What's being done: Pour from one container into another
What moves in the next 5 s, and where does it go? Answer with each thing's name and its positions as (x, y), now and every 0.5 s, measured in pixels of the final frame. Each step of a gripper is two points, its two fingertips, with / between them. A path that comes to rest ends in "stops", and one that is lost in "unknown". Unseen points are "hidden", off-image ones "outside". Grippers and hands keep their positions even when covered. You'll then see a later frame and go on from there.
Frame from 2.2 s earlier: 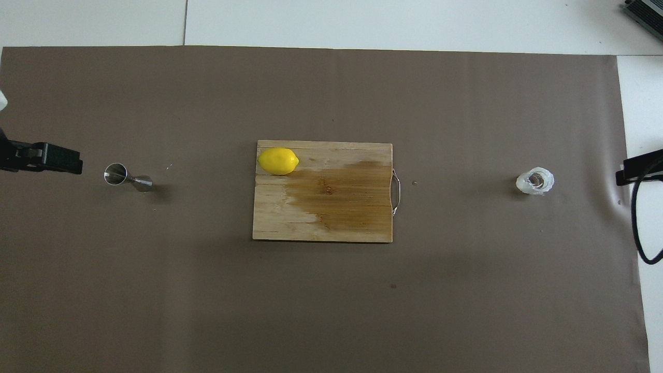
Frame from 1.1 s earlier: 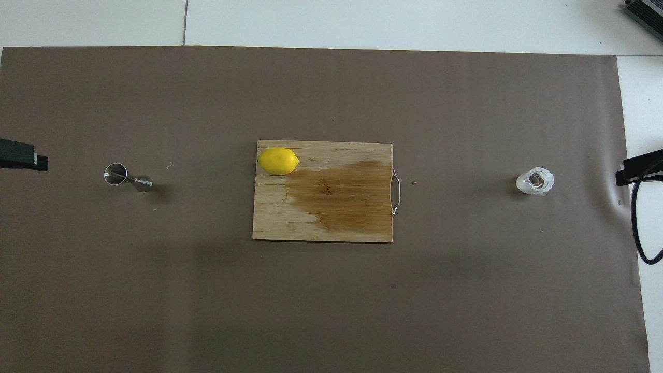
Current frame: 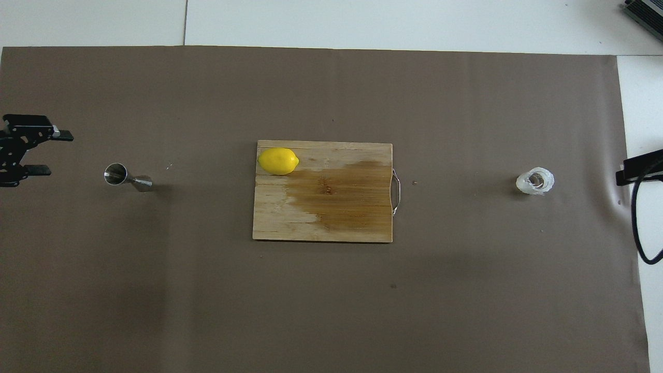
robot's left gripper: (66, 136)/(45, 168) (69, 139)/(67, 180) (75, 155)/(80, 194) (62, 172)/(74, 209) (75, 175)/(92, 207) (102, 169)/(117, 201) (111, 165)/(125, 193) (119, 161)/(132, 186) (122, 163)/(132, 182) (123, 165)/(133, 182) (125, 168)/(132, 180)

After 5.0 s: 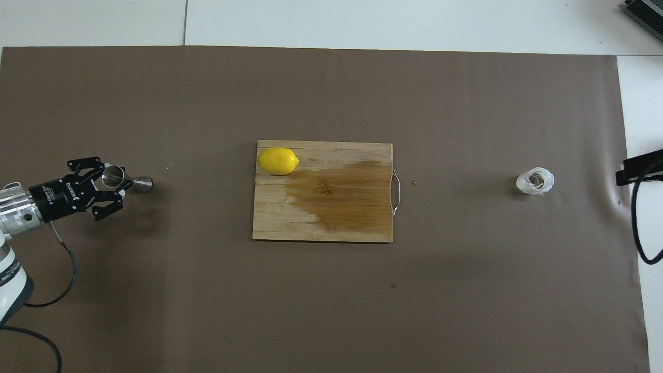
steel jigger: (126, 179) (117, 181) (122, 171) (150, 150) (186, 142) (224, 150) (263, 162) (298, 176) (322, 175) (322, 159) (312, 145)
robot's left gripper: (125, 167)/(132, 181) (126, 169)/(131, 177) (129, 160)/(134, 168) (159, 136)/(164, 144) (193, 127)/(199, 136) (237, 131)/(244, 139) (270, 143)/(278, 150) (304, 162)/(311, 169) (328, 161)/(335, 167) (328, 146)/(332, 150) (318, 135)/(322, 139)

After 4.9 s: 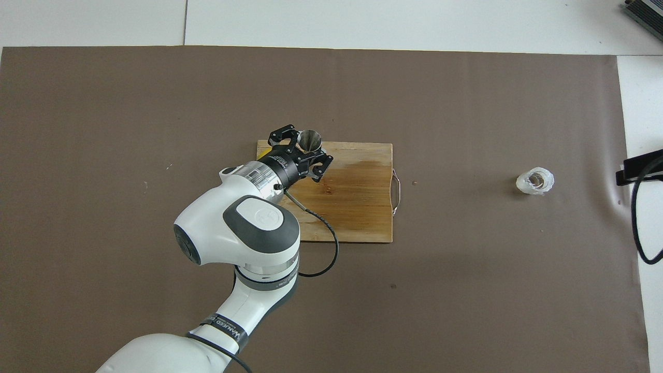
steel jigger: (310, 145) (319, 146) (324, 149) (329, 156) (333, 160) (332, 161) (329, 161) (321, 164) (315, 164) stops
robot's left gripper: (317, 132)/(321, 136) (325, 135)/(329, 138) (329, 137)/(333, 141) (333, 145)/(337, 148) (335, 153)/(339, 157) (331, 151)/(336, 155) (326, 152)/(334, 158) (319, 153)/(332, 163) (307, 149)/(325, 162) (303, 143)/(327, 160) (298, 131)/(327, 152)

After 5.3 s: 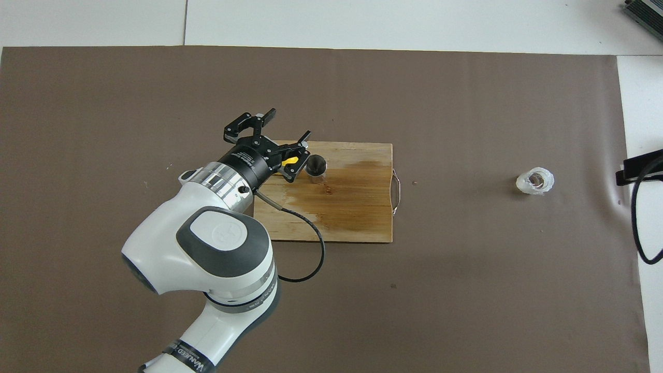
robot's left gripper: (276, 112)/(308, 132) (188, 64)/(226, 88) (109, 49)/(146, 80) (103, 63)/(125, 96) (113, 81)/(115, 111) (81, 86)/(63, 111) (15, 84)/outside outside outside outside outside
robot's right gripper: outside/(622, 178) outside/(622, 178) outside/(622, 178) outside/(622, 178) outside/(622, 178) outside/(629, 174) (659, 170)/(622, 178) (630, 182)/(611, 204) (603, 179)/(595, 213) (582, 176)/(578, 213) (572, 167)/(570, 203)

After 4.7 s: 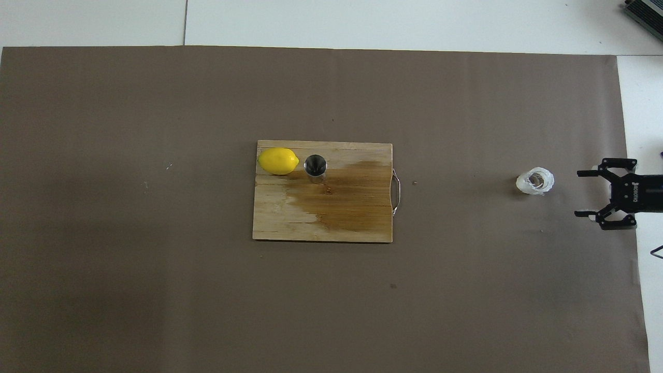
robot's left gripper: outside outside outside (76, 76)/(17, 81) (100, 108)/(42, 113) (97, 122)/(41, 127) (100, 133)/(43, 138) (93, 138)/(37, 144) (85, 140)/(30, 147) (97, 145)/(42, 151) (92, 148)/(35, 154)
robot's right gripper: (577, 175)/(574, 212) (562, 158)/(560, 193) (548, 154)/(546, 189) (537, 156)/(535, 190) (536, 156)/(534, 191) (541, 150)/(540, 186) (532, 162)/(532, 197) (532, 165)/(531, 200) (534, 166)/(533, 201) (533, 165)/(531, 200) (529, 170)/(528, 192)

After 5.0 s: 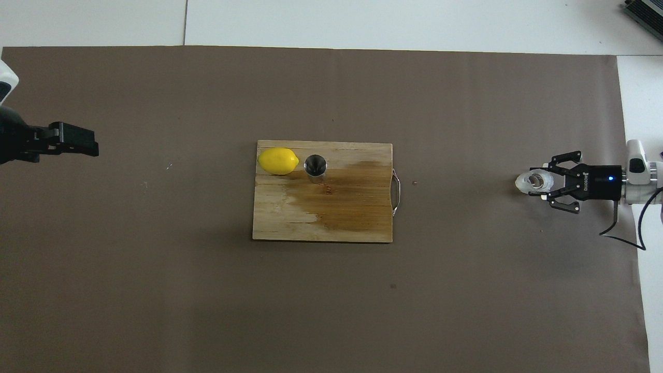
small clear glass: (534, 182) (534, 180) (539, 159) (510, 146) (482, 140) (460, 142) (453, 144) (445, 145) (418, 144) (359, 150) (357, 152)
robot's left gripper: (91, 148)/(35, 154) (84, 146)/(27, 153) (72, 141)/(12, 148) (70, 144)/(10, 148) stops
robot's right gripper: (529, 170)/(528, 192) (529, 170)/(528, 188) (534, 148)/(532, 168) (506, 134)/(504, 156) (473, 128)/(471, 150) (450, 131)/(450, 154) (446, 132)/(446, 155) (441, 133)/(440, 155) (412, 132)/(413, 155) (356, 138)/(355, 162) (351, 140)/(351, 164)

